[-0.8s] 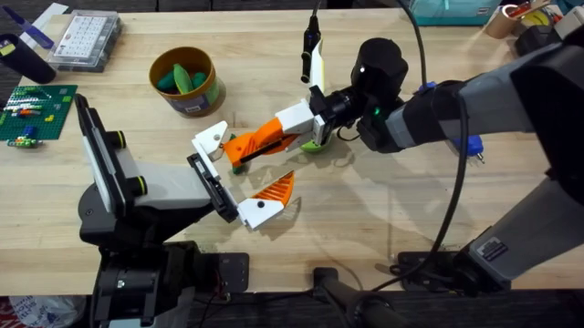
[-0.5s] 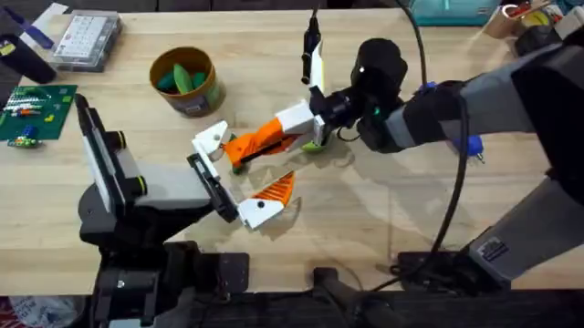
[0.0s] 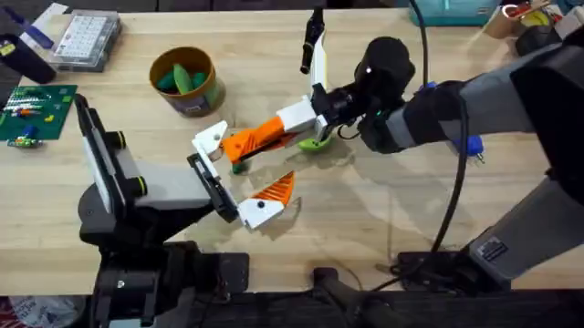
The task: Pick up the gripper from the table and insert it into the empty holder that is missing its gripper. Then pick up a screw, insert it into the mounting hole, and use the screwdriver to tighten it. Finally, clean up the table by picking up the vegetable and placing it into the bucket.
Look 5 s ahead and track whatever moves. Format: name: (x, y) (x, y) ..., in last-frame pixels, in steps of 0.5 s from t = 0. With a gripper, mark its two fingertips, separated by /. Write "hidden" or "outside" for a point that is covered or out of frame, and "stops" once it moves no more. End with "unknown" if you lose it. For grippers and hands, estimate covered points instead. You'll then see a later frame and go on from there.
orange ribbed gripper finger: (259, 142) (255, 140) (252, 137) (248, 134) (244, 130) (242, 130) (237, 127) (235, 126) (237, 128) stops
left gripper: (226, 124)/(294, 170) (225, 124)/(293, 169) (242, 122)/(292, 166) (259, 120)/(290, 164) (276, 118)/(289, 162) (274, 120)/(289, 161) (268, 117)/(286, 157) (266, 116)/(285, 155) (268, 118)/(286, 159) (269, 118)/(288, 164) (271, 118)/(289, 167)
right gripper: (230, 159)/(235, 163) (225, 158)/(231, 161) (221, 154)/(227, 158) (216, 151)/(222, 155) (212, 148)/(218, 151) (209, 148)/(215, 152) (205, 146)/(212, 149) (205, 145)/(211, 149) (207, 147)/(214, 150) (210, 148)/(217, 151) (212, 149)/(218, 152)

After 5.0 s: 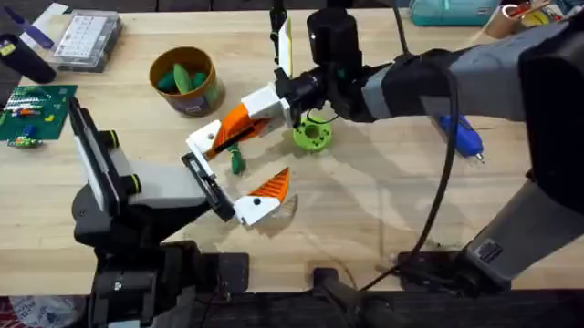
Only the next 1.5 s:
left gripper: (271, 118)/(289, 167) (271, 119)/(290, 168) (270, 122)/(292, 171) (265, 134)/(295, 179)
right gripper: (212, 149)/(218, 152) (213, 150)/(219, 153) (215, 147)/(224, 152) (223, 133)/(242, 149)

